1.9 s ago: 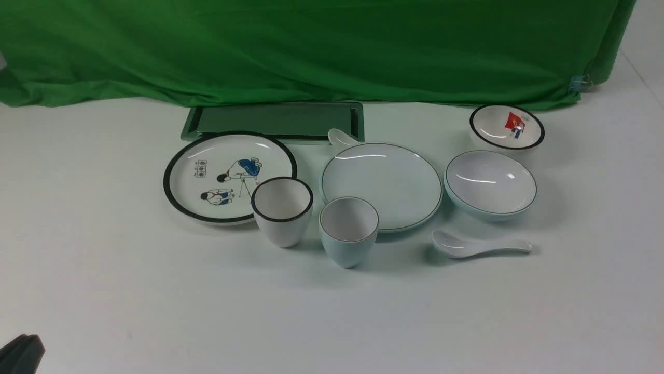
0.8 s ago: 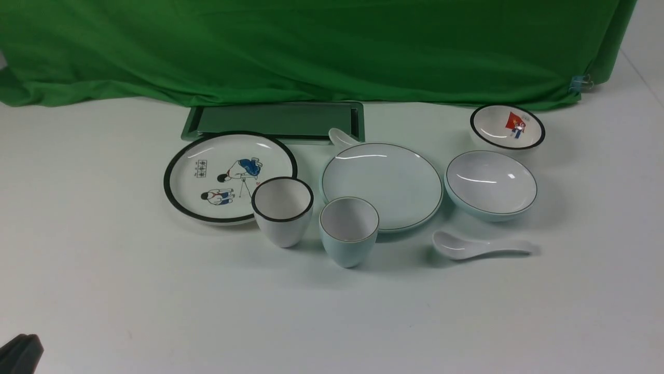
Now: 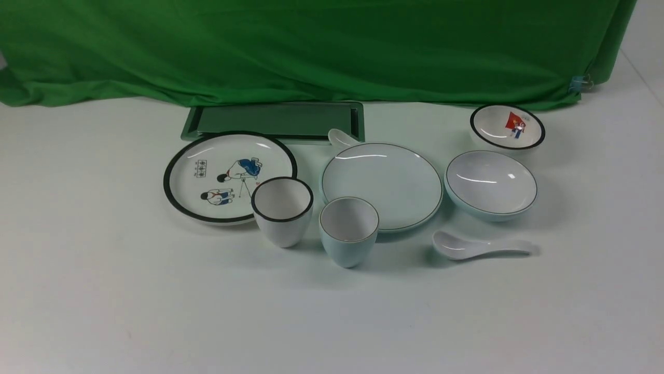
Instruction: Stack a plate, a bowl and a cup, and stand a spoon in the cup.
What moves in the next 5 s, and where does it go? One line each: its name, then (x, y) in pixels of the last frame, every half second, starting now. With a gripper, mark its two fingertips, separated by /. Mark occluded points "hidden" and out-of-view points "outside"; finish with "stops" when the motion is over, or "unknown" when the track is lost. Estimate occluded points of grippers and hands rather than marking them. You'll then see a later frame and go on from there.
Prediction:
pale blue bowl: (491, 186) (491, 186) (491, 186) (508, 187) (521, 187) (516, 189) (435, 158) (388, 171) (381, 178) stops
pale blue cup: (349, 232) (349, 232) (349, 232) (349, 232) (349, 232) (349, 232) (349, 232) (349, 232) (349, 232) (348, 232) (369, 213)
robot's left gripper: outside outside (204, 243)/(205, 243) (219, 256)/(220, 257) (219, 256)/(220, 257) (222, 256)/(223, 256) (230, 255)/(231, 255) (235, 254)/(236, 254) (315, 210)/(334, 219) (335, 192)/(358, 209) (352, 215)/(355, 216)
robot's right gripper: outside outside (565, 168)/(574, 167) (501, 177)/(525, 176) (513, 172)/(542, 169) (537, 194)/(556, 191) (477, 139)/(481, 138) (413, 160)/(422, 158) (422, 156)/(447, 148) (527, 182)/(558, 166) (546, 215)/(578, 197)

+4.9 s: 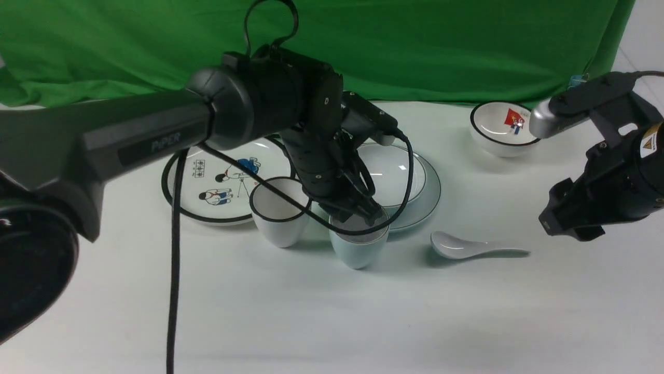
pale blue cup: (359, 234) (410, 131) (388, 168) stops
white ceramic spoon: (481, 246) (481, 246) (481, 246) (476, 242) (470, 237) (464, 232) (462, 230) (471, 224) (413, 158) (375, 128) (378, 136)
robot's left gripper: (346, 213)/(348, 215) (393, 114)/(395, 116) (372, 151)/(374, 153) (356, 120)/(383, 136) outside (116, 97)/(122, 100) (102, 241)/(107, 245) (117, 227)/(123, 231) (125, 219)/(130, 223) (123, 222)/(130, 227) (21, 184)/(31, 190)
robot's right gripper: (547, 221)/(579, 204) (542, 205)/(574, 187) (531, 211)/(562, 195) (507, 236)/(532, 225) (490, 270)/(499, 267) (485, 193)/(500, 190) (445, 214)/(473, 212) (452, 231)/(464, 228) (374, 88)/(387, 82) (355, 112)/(372, 103) (448, 17)/(453, 13)

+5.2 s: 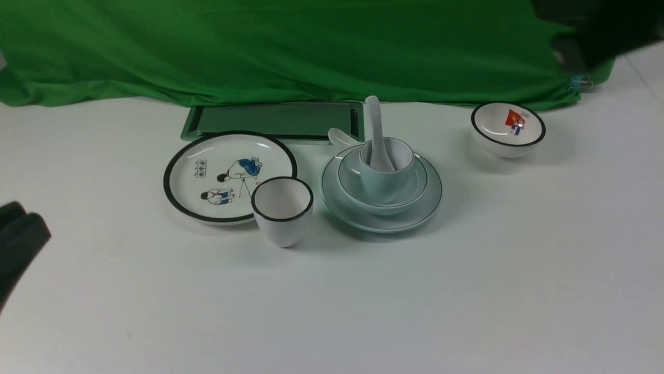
robot's left gripper: (19, 218)/(28, 224) (27, 241)/(27, 242) (35, 248)/(35, 248) (35, 248)/(35, 248) (35, 248)/(35, 248) (35, 248)/(35, 248) (45, 262)/(46, 263) (59, 321)/(60, 321) (54, 350)/(55, 350) stops
robot's right gripper: (560, 4)/(561, 3) outside outside outside outside outside outside outside outside stops

